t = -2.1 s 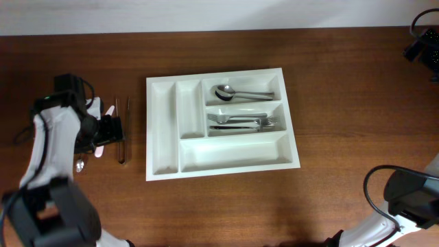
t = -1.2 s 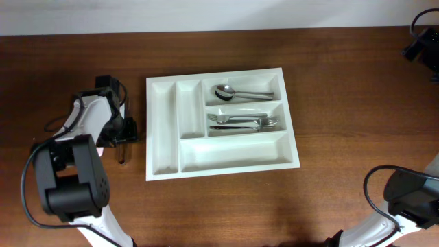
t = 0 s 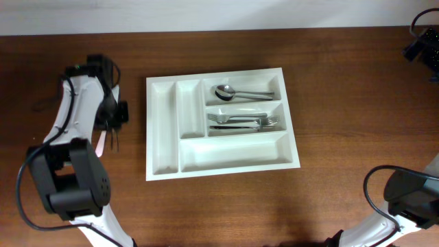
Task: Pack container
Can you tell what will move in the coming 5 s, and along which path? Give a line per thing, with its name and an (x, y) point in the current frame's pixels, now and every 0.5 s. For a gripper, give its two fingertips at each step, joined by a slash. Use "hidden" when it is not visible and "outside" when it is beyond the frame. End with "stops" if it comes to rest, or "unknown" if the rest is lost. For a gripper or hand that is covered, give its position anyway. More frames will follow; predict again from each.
metal tongs: (115, 118) (139, 104) (162, 112) (164, 119) (165, 125) stops
robot's left gripper: (113, 130)/(117, 129) (151, 103)/(156, 104) (163, 122)/(168, 122) (148, 114)/(162, 115) (92, 108)/(110, 106) (78, 129)/(93, 130) (65, 124)/(78, 124) (68, 123)/(76, 123) (75, 128)/(79, 128) (85, 132)/(85, 132) (73, 115)/(73, 115)

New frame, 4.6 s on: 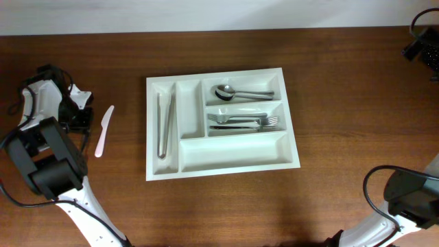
robot's left gripper: (86, 132)/(86, 132) (72, 113)/(73, 113) (72, 106)/(77, 106) (75, 120)/(83, 119) (77, 123)/(88, 122) (80, 123)/(92, 121) (83, 126)/(90, 125) (84, 126)/(85, 126) (79, 126)/(87, 125) (76, 128)/(83, 127) (79, 131)/(79, 131)

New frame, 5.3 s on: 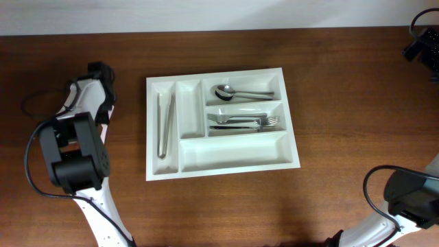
robot's left gripper: (80, 126)/(80, 126) (135, 58)/(135, 58) (186, 81)/(186, 81) (192, 91)/(192, 91) (187, 93)/(188, 93) (165, 76)/(168, 75) (80, 96)/(95, 94) (24, 113)/(65, 106) (65, 137)/(87, 139) (73, 151)/(90, 154) (79, 147)/(92, 149)

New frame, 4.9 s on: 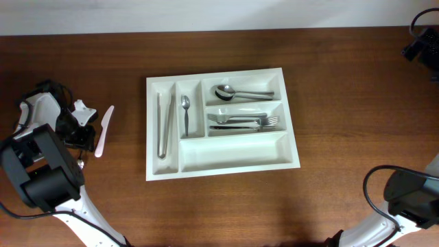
small metal teaspoon: (83, 152) (80, 150) (74, 139) (111, 96) (182, 92) (193, 107) (193, 112) stops
robot's left gripper: (79, 148)/(93, 150) (82, 149)/(85, 149) (84, 151)/(84, 151) (108, 84)/(108, 84) (196, 82)/(196, 82) (194, 101)/(196, 102) (173, 94)/(187, 95) (81, 84)/(108, 84) (91, 119)/(117, 118) (87, 120)/(107, 119) (93, 124)/(111, 124)

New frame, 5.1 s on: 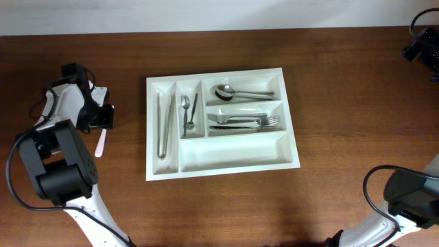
pink plastic knife: (104, 131) (104, 131) (107, 133) (109, 136) (109, 136) (109, 136) (109, 136) (111, 138) (107, 130) (128, 113) (180, 118)
robot's left gripper: (95, 127)/(112, 127) (100, 129)/(111, 129) (107, 135)/(109, 135) (101, 99)/(101, 99) (103, 104)/(113, 102) (112, 140)/(121, 138) (103, 136)/(114, 133) (111, 138)/(115, 137) (110, 140)/(112, 140) (121, 100)/(124, 100) (201, 111)/(202, 113)

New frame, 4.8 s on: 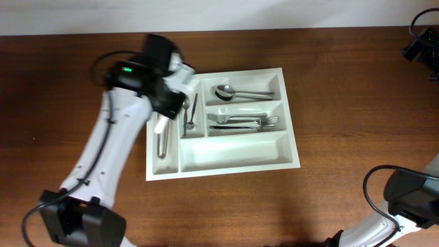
pink plastic knife: (170, 108) (196, 131) (218, 153) stops
robot's left gripper: (171, 103)/(174, 104) (219, 133)/(220, 135) (217, 139)/(220, 162) (194, 96)/(212, 127) (70, 99)/(111, 103) (48, 109)/(90, 106) stops
robot's right gripper: (403, 51)/(432, 76) (403, 51)/(432, 76) (403, 51)/(431, 76) (403, 51)/(432, 76) (403, 51)/(432, 76) (403, 51)/(432, 76) (398, 50)/(427, 74) (302, 46)/(341, 52) (336, 24)/(387, 27) (334, 108)/(377, 114) (323, 152)/(361, 156)

